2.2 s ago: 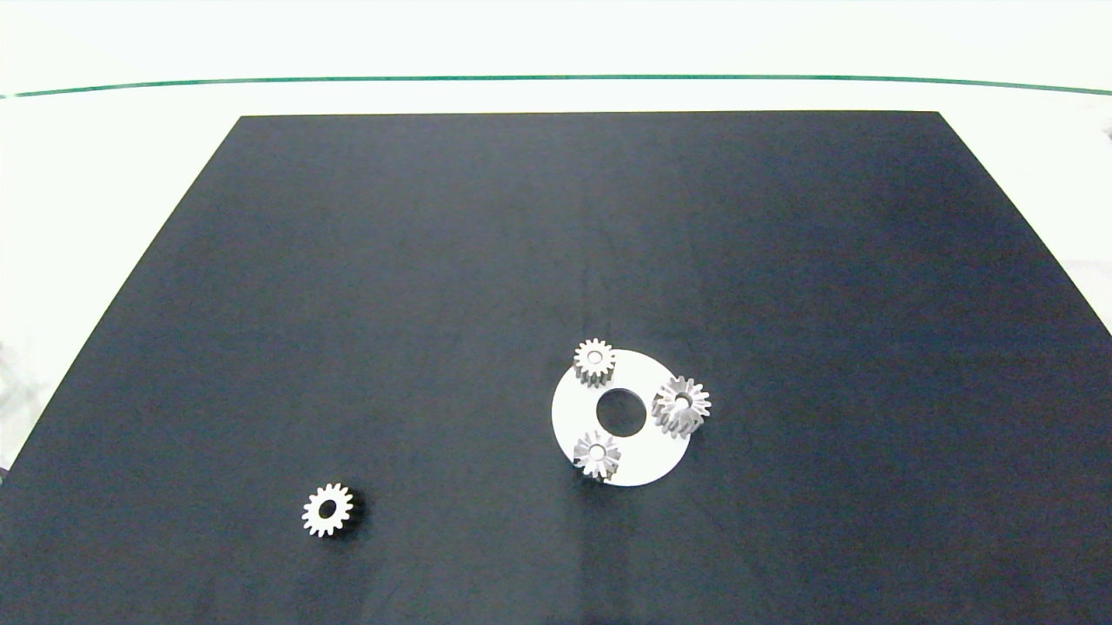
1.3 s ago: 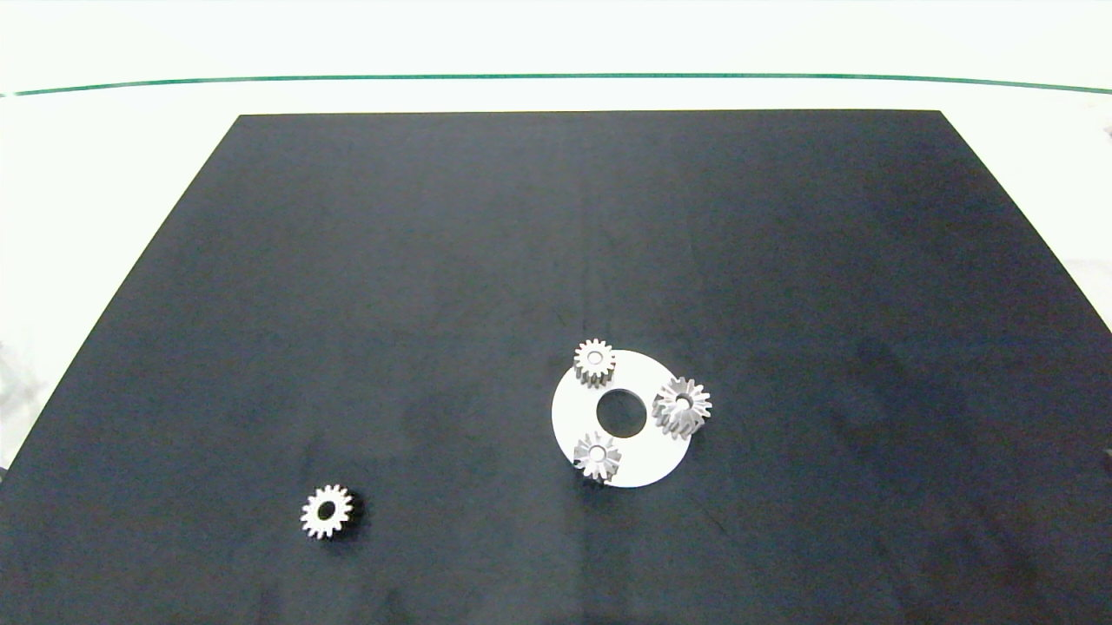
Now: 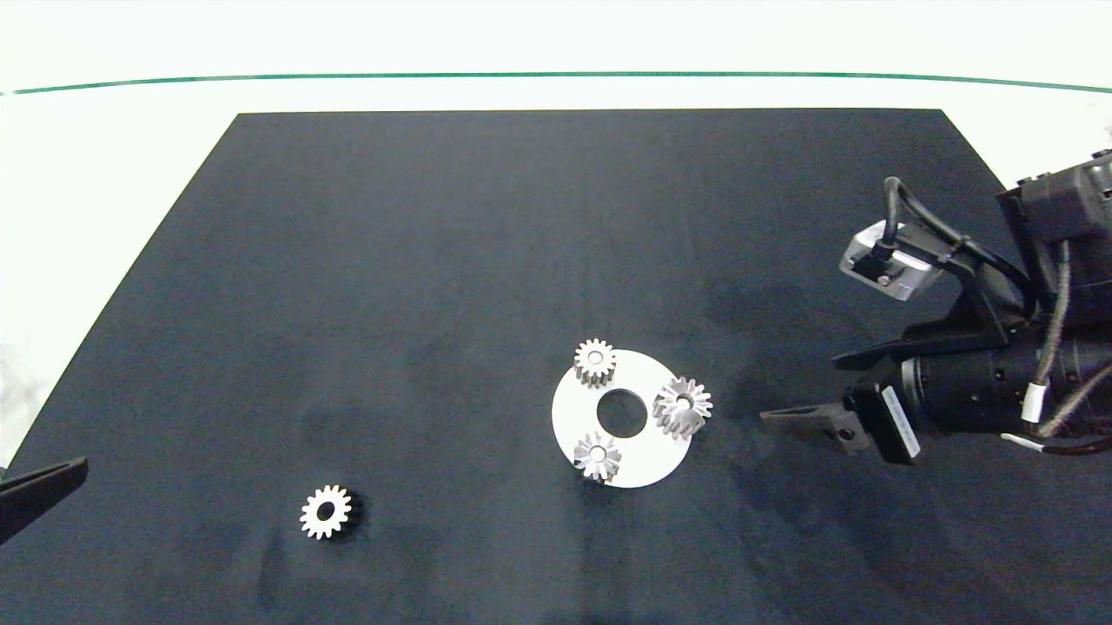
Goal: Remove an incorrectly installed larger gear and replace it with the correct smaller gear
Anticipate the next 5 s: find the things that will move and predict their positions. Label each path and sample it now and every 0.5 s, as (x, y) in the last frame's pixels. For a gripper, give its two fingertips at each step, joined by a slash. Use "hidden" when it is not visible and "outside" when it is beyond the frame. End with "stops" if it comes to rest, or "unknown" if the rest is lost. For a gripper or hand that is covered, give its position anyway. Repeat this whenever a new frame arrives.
larger silver gear: (681, 406) (681, 406) (681, 406) (681, 406) (681, 405) (681, 405) (680, 402) (677, 398) (674, 395) (674, 397) (679, 384)
robot's right gripper: (782, 416)/(852, 361) (707, 412)/(776, 352) (679, 433)/(746, 370) (665, 434)/(730, 371) (662, 424)/(719, 371) (666, 423)/(713, 379) (666, 416)/(702, 382) (666, 414)/(693, 390) (667, 405)/(684, 390) (666, 409)/(683, 393) (670, 398)/(687, 382)

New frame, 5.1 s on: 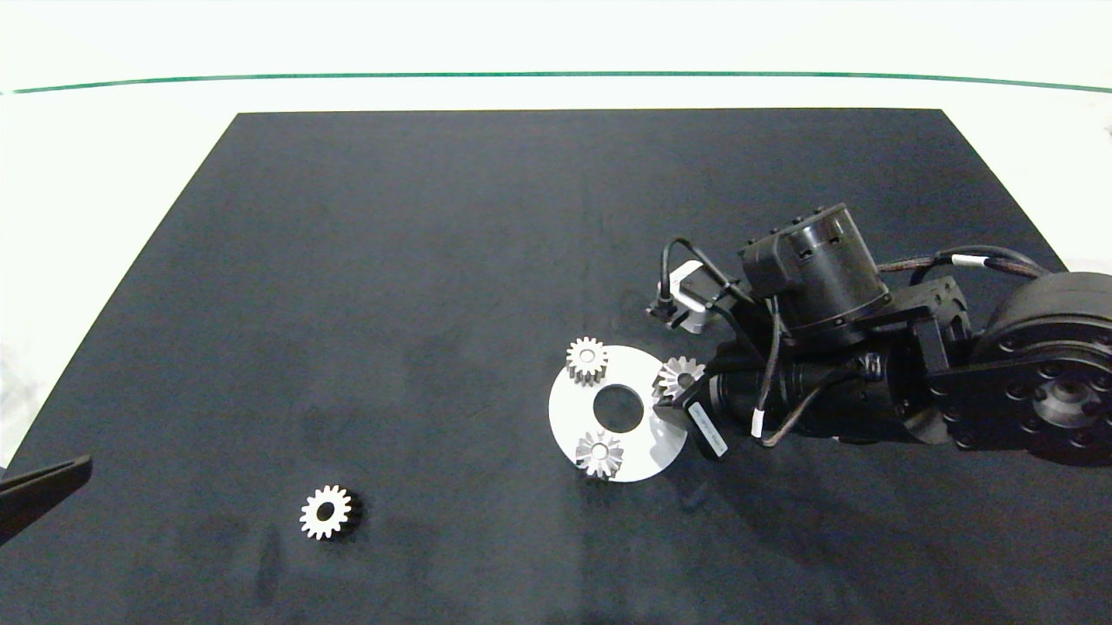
larger silver gear: (679, 382) (751, 361) (823, 340) (870, 334) (867, 355) (860, 369) stops
robot's left gripper: outside/(81, 471) outside/(81, 473) outside/(84, 474) outside/(86, 479) outside/(89, 484) outside/(91, 486) outside/(92, 492) outside/(124, 535) (83, 511)/(189, 601) (172, 503)/(257, 604) (244, 499)/(323, 593)
robot's right gripper: (670, 395)/(688, 379) (683, 376)/(702, 360) (797, 336)/(818, 325) (865, 341)/(887, 333) (854, 362)/(876, 355) (818, 386)/(900, 357) (821, 384)/(904, 355) (915, 363)/(1023, 330) (1021, 348)/outside (1035, 338)/outside (1041, 332)/outside

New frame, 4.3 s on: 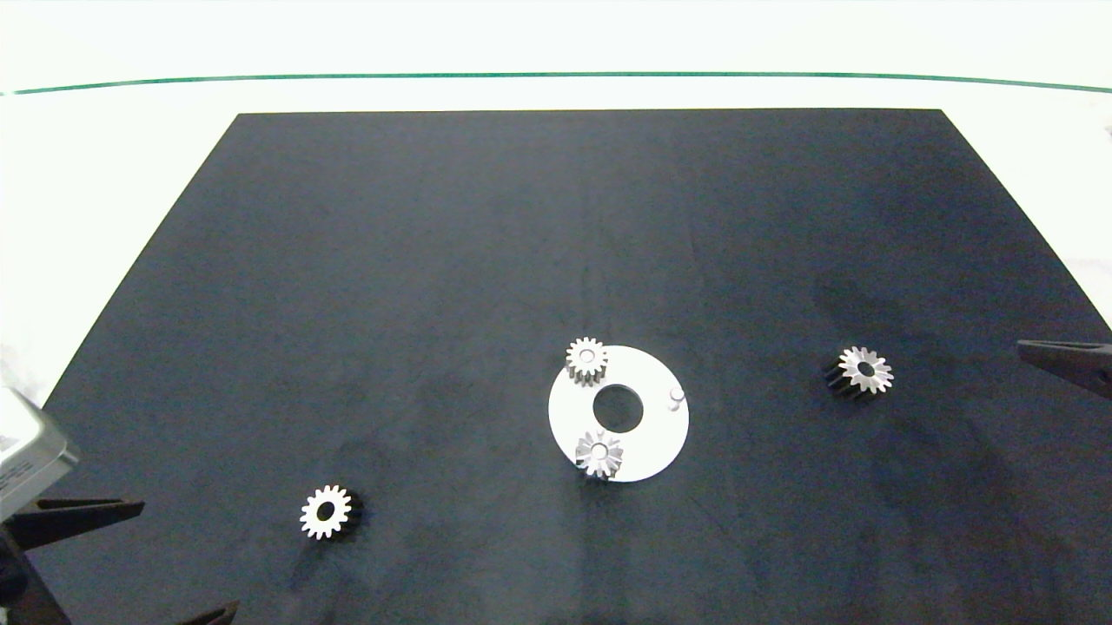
robot's left gripper: (130, 514)/(222, 613) (222, 484)/(304, 580) (259, 502)/(336, 591) (289, 496)/(364, 576) (307, 492)/(381, 567) (314, 496)/(386, 570) (318, 488)/(386, 554) (324, 497)/(380, 552) (328, 504)/(374, 548) (335, 511)/(369, 544) (343, 518)/(365, 540)
robot's right gripper: (1032, 342)/outside (1039, 333)/outside (1041, 332)/outside (1045, 331)/outside stops

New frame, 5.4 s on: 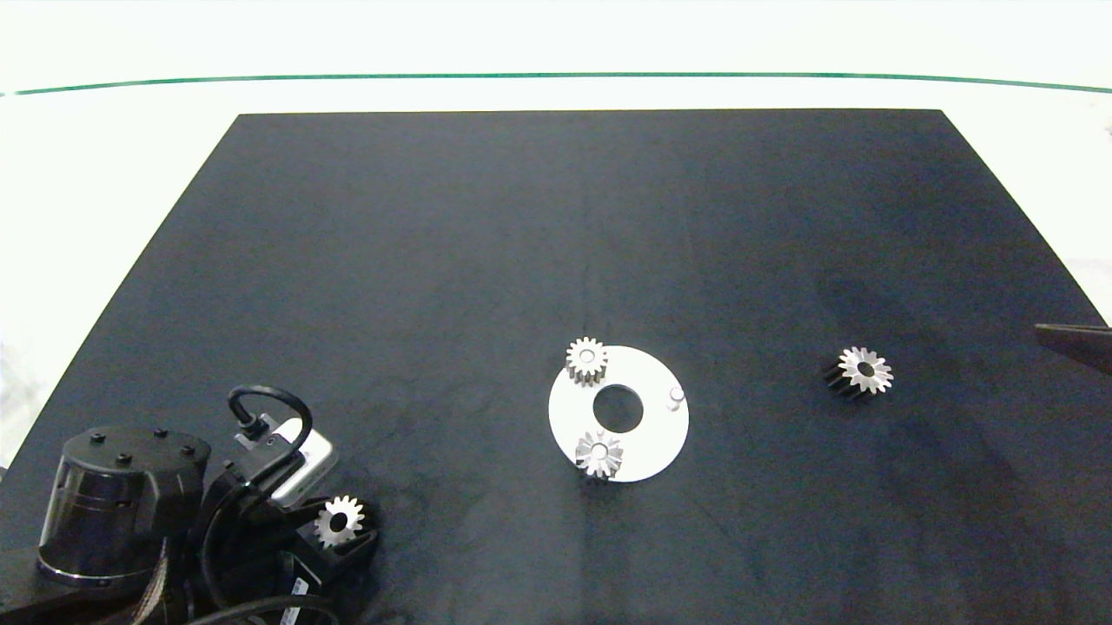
smaller silver gear: (344, 521) (346, 515) (353, 483) (375, 455) (429, 428) hidden hidden hidden hidden hidden hidden
robot's left gripper: (347, 524)/(360, 537) (349, 520)/(359, 530) (357, 477)/(368, 487) (376, 461)/(386, 473) (429, 428)/(440, 442) (526, 415)/(537, 430) (631, 430)/(642, 445) (687, 414)/(698, 428) (705, 402)/(716, 415) (703, 391)/(714, 403) (684, 382)/(694, 394)
robot's right gripper: (1050, 325)/outside (1049, 326)/outside (1046, 327)/outside (1042, 325)/outside (1083, 309)/outside outside outside outside outside outside outside

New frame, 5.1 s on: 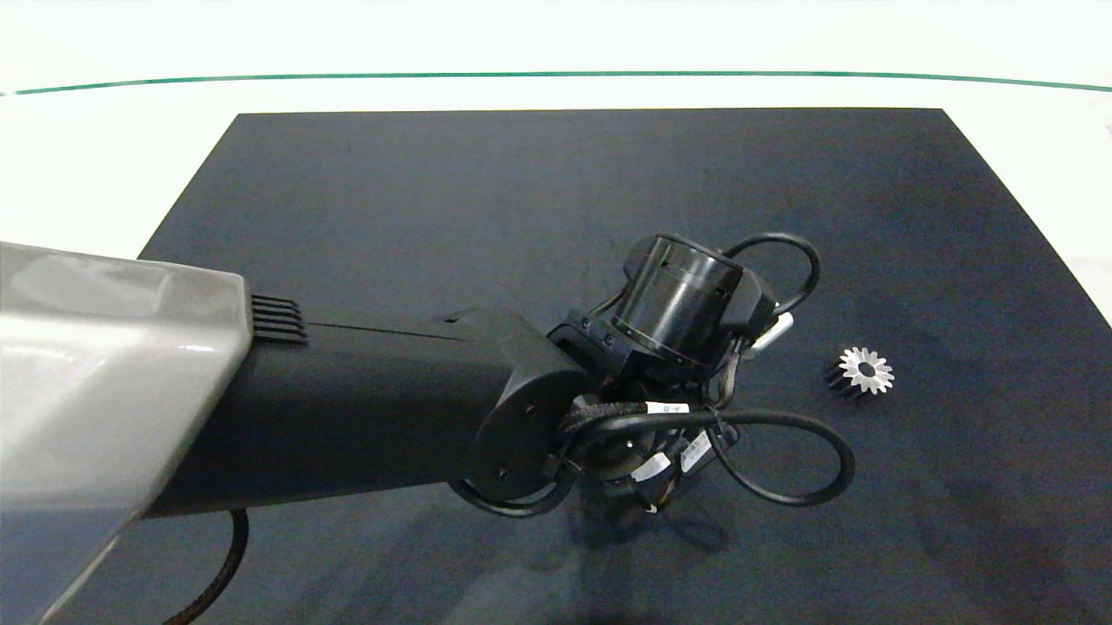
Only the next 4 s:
robot's left gripper: (684, 385)/(694, 397) (681, 400)/(691, 412) (652, 367)/(722, 453) (650, 371)/(718, 458) (637, 363)/(709, 456) (632, 339)/(707, 430) (637, 320)/(711, 409) (634, 325)/(705, 411) (626, 320)/(695, 404)

